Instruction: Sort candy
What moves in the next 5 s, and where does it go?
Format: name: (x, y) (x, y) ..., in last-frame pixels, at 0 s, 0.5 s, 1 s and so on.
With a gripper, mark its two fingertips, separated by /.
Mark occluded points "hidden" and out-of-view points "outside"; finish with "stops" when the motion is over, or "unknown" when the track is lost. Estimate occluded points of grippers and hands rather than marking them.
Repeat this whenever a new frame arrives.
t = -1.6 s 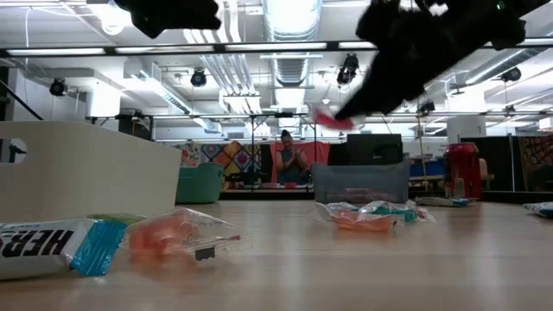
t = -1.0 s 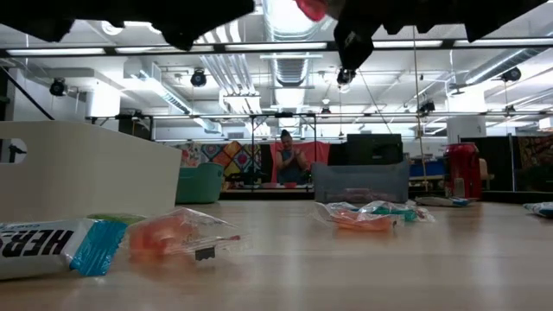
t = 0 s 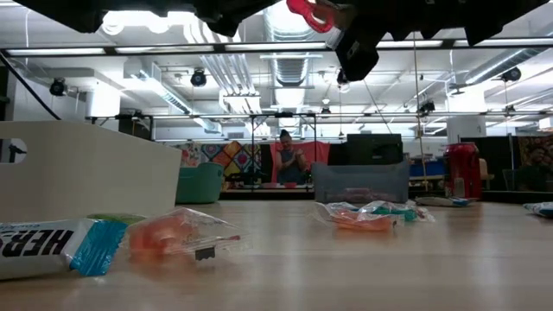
red wrapped gummy candy: (314, 13) (219, 59) (124, 106) hidden hidden hidden hidden hidden hidden hidden hidden
white and blue Hershey's bar: (542, 209) (542, 209) (542, 209) (542, 209) (542, 209) (542, 209) (542, 209) (543, 208) (540, 210) (517, 186) (430, 69)
robot's left gripper: outside (244, 27)/(244, 27) (116, 107)/(116, 107) (95, 130)/(90, 129) (150, 107)/(143, 106) (229, 34)/(223, 31) (227, 53)/(221, 51) (230, 50)/(224, 48) (233, 46)/(227, 43) (248, 20)/(244, 16) outside
robot's right gripper: (317, 9)/(315, 13) (316, 15)/(309, 43) (318, 36)/(313, 63) (322, 51)/(319, 78) (367, 120)/(374, 137) (495, 159)/(504, 157) outside/(537, 157) outside/(535, 190) outside/(536, 212) (544, 203)/(542, 203) (428, 81)/(428, 82)

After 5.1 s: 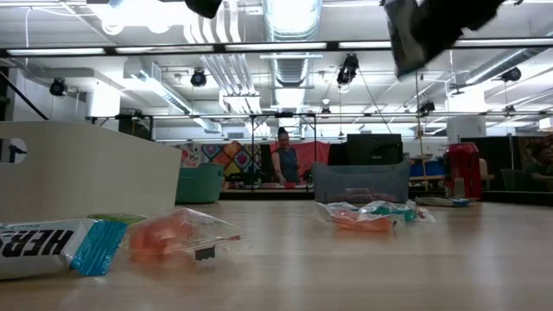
white and blue Hershey's bar: (404, 35) (391, 33) (378, 32) (374, 35) (371, 36) (347, 38) (279, 67) (216, 97) (199, 139) (190, 162) (189, 163)
robot's left gripper: outside outside outside outside outside outside (299, 45)/(299, 45) (231, 88)/(231, 88) (200, 140)/(200, 140) (192, 153)/(195, 154) (192, 134)/(197, 134)
robot's right gripper: (407, 45)/(406, 46) (367, 22)/(366, 22) (372, 37)/(371, 38) (376, 40)/(375, 41) (372, 44)/(371, 45) (364, 43)/(355, 52) (354, 50)/(351, 61) (355, 54)/(354, 66) (361, 67)/(360, 79) (362, 68)/(362, 82) (369, 83)/(373, 98)

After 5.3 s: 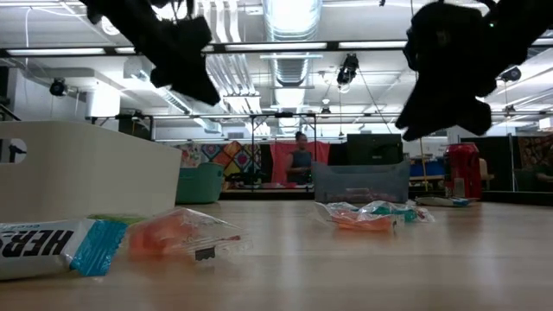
white and blue Hershey's bar: (442, 201) (442, 201) (442, 201) (442, 201) (442, 201) (442, 201) (441, 201) (434, 190) (412, 148) (385, 86) (379, 49)
robot's left gripper: (213, 104)/(217, 102) (244, 33)/(246, 27) (257, 42)/(259, 37) (257, 42)/(259, 37) (257, 42)/(260, 37) (257, 42)/(260, 37) (257, 41)/(260, 36) (261, 29)/(264, 22) (259, 30)/(260, 21) (297, 29)/(299, 19) (330, 32)/(335, 14)
robot's right gripper: (399, 127)/(405, 137) (431, 164)/(439, 168) (446, 179)/(456, 180) (442, 180)/(450, 180) (431, 179)/(444, 177) (437, 191)/(451, 188) (447, 215)/(458, 210) (443, 199)/(446, 199) (425, 154)/(427, 155) (392, 81)/(391, 84) (388, 59)/(385, 64)

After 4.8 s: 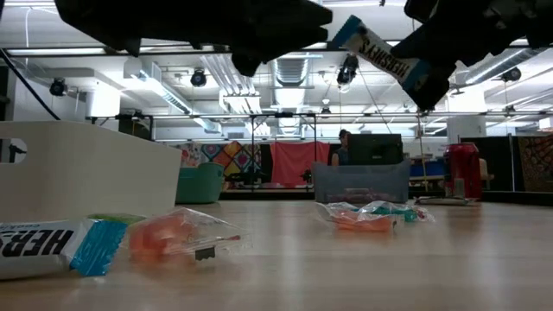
white and blue Hershey's bar: (380, 54) (378, 43) (375, 44) (317, 68) (258, 93) (195, 138) (182, 159) (181, 162) hidden hidden hidden
robot's left gripper: (325, 31)/(329, 17) (335, 46)/(341, 29) (343, 42)/(347, 31) (359, 38)/(359, 37) (302, 79)/(303, 79) (199, 109)/(199, 109) (182, 150)/(183, 150) (180, 152)/(182, 152) (175, 152)/(181, 152) (183, 121)/(193, 119) (207, 70)/(214, 64)
robot's right gripper: (391, 58)/(389, 62) (384, 50)/(382, 54) (381, 52)/(379, 56) (382, 53)/(378, 60) (373, 51)/(365, 74) (371, 52)/(365, 75) (372, 52)/(365, 75) (370, 51)/(367, 76) (376, 68)/(375, 94) (386, 84)/(389, 107) (436, 119)/(445, 136)

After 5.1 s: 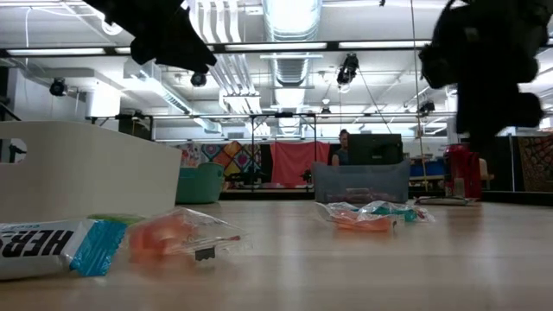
pink candy packet: hidden hidden hidden hidden hidden (541, 195) (469, 136) (387, 113) (359, 120) (385, 140) (385, 141)
robot's left gripper: (207, 69)/(214, 63) (210, 81)/(217, 77) (212, 95)/(219, 94) (210, 92)/(217, 94) (210, 92)/(217, 93) (209, 94)/(218, 93) (219, 79)/(228, 74) (227, 68)/(235, 60) stops
robot's right gripper: (460, 131)/(471, 147) outside outside outside outside outside (456, 122)/(457, 122) (381, 107)/(382, 107) (357, 115)/(357, 115) (384, 134)/(384, 134) (383, 134)/(385, 135)

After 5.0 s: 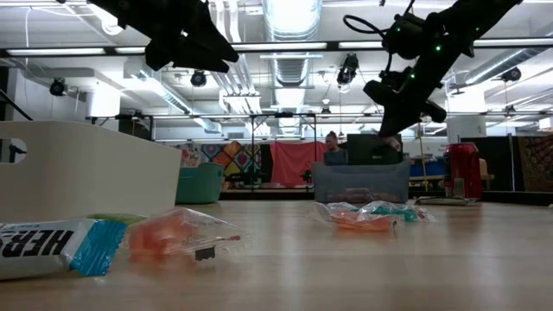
pink candy packet: (385, 141) (378, 195) stops
orange gummy in clear wrapper: (360, 219) (360, 219) (360, 219) (360, 219) (360, 219) (361, 220) (367, 221) (357, 192) (291, 96) (141, 76) hidden
robot's left gripper: (228, 67)/(236, 59) (230, 68)/(238, 60) (271, 77)/(273, 67) (316, 100)/(311, 95) (351, 145)/(349, 147) (353, 215)/(356, 226) (357, 225)/(359, 235) (355, 213)/(355, 214) (286, 95)/(285, 95) (120, 79)/(119, 78) (94, 116)/(92, 115)
robot's right gripper: (383, 134)/(385, 135) (376, 130)/(388, 133) (367, 81)/(372, 93) (414, 57)/(410, 76) (473, 69)/(460, 89) (465, 88)/(454, 106) (455, 94)/(446, 112) (452, 90)/(444, 108) (443, 88)/(437, 106) (441, 85)/(435, 103) (440, 82)/(434, 101)

